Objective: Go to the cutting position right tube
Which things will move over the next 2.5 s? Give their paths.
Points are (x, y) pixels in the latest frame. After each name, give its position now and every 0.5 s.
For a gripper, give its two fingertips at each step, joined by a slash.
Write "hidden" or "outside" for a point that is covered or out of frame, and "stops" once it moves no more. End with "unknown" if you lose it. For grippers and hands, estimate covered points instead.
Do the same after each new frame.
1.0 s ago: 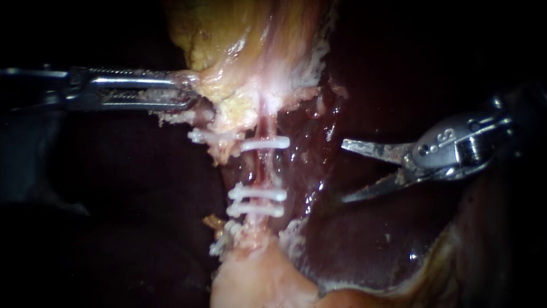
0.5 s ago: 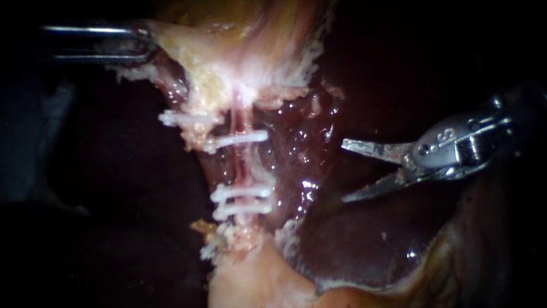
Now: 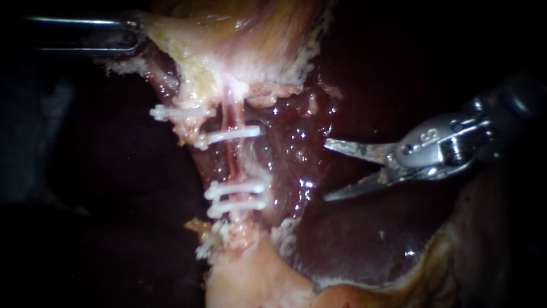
pink tube with three white clips: (236, 162) (236, 162) (235, 162) (232, 163) (225, 166) (222, 168)
right gripper: (326, 143)/(324, 198) (277, 144)/(272, 194) (239, 147)/(232, 192) (219, 153)/(213, 196) (188, 153)/(183, 197) (174, 155)/(172, 199)

